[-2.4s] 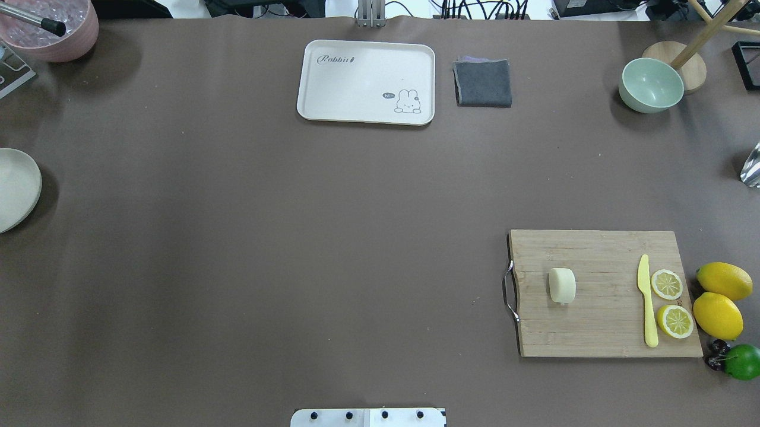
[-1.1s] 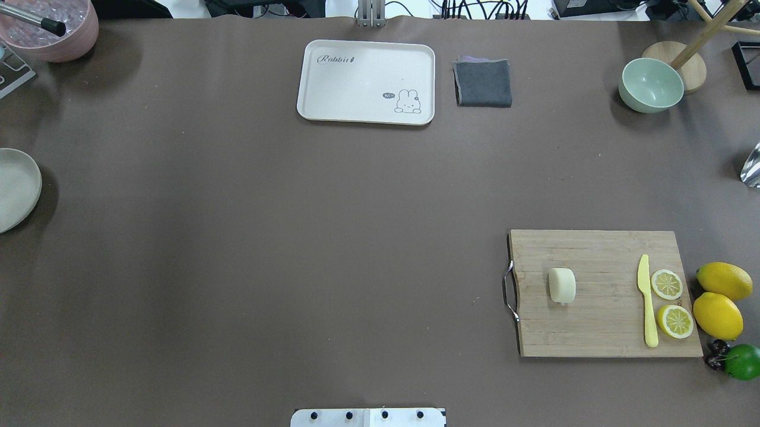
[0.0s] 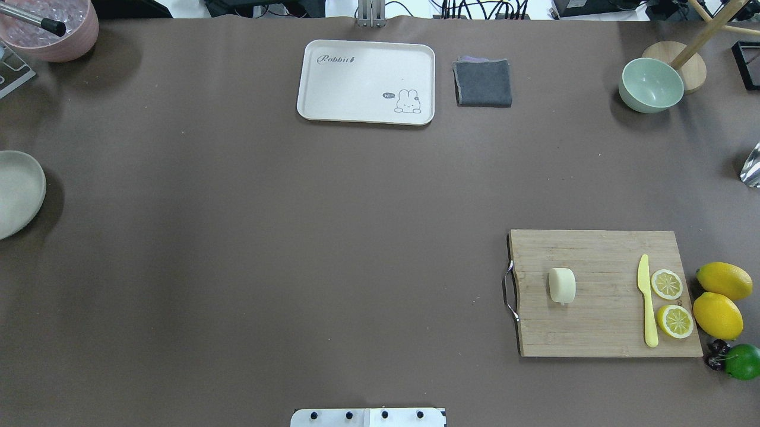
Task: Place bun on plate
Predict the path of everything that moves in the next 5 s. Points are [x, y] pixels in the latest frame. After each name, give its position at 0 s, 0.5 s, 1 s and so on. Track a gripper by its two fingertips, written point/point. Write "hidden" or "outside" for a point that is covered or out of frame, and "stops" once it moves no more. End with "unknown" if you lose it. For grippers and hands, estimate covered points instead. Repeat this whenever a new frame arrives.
round white plate: [0, 196] [26, 188] [87, 164] [216, 170] [322, 187] [368, 214] [378, 222] stops
white steamed bun: [562, 285] [562, 285] [562, 285] [562, 285] [562, 285] [562, 285] [562, 285] [556, 282] [540, 270] [474, 231] [415, 216]
robot's left gripper: outside outside [35, 155]/[37, 155] [175, 168]/[177, 167] [277, 197]/[278, 196] [321, 223]/[323, 222] [330, 231]/[332, 230] [327, 233]/[335, 231] [306, 222]/[341, 212] [245, 208]/[288, 198] [190, 209]/[233, 202]
robot's right gripper: outside outside [757, 195]/outside [676, 208]/[721, 198] [599, 242]/[646, 236] [560, 272]/[604, 268] [545, 279]/[586, 276] [543, 283]/[571, 280] [536, 268]/[543, 267] [474, 226]/[483, 225] [403, 203]/[412, 202]

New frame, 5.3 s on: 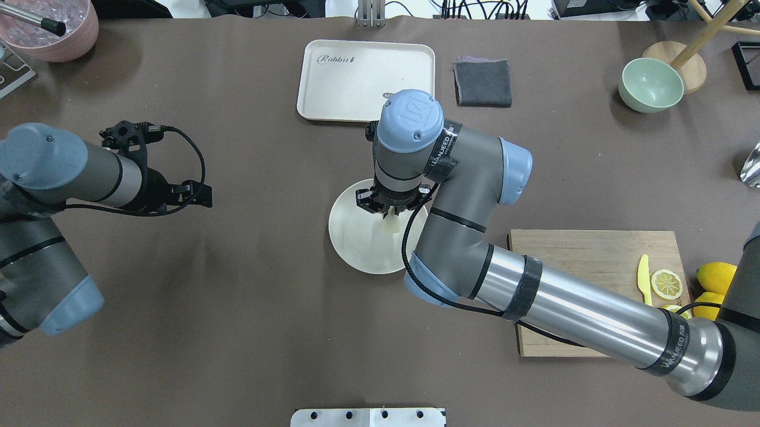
white steamed bun: [391, 219] [386, 225] [382, 230] stops
robot's left gripper: [168, 208]/[210, 202] [154, 202]/[195, 198] [153, 203]/[195, 199] [151, 203]/[192, 201] [88, 173]/[131, 175] outside outside outside outside outside outside
robot's right gripper: [388, 213]/[397, 212] [379, 224]/[391, 223] [372, 229]/[395, 226] [368, 218]/[407, 215] [455, 168]/[498, 162] [610, 160]/[650, 147] [732, 175]/outside outside outside stops

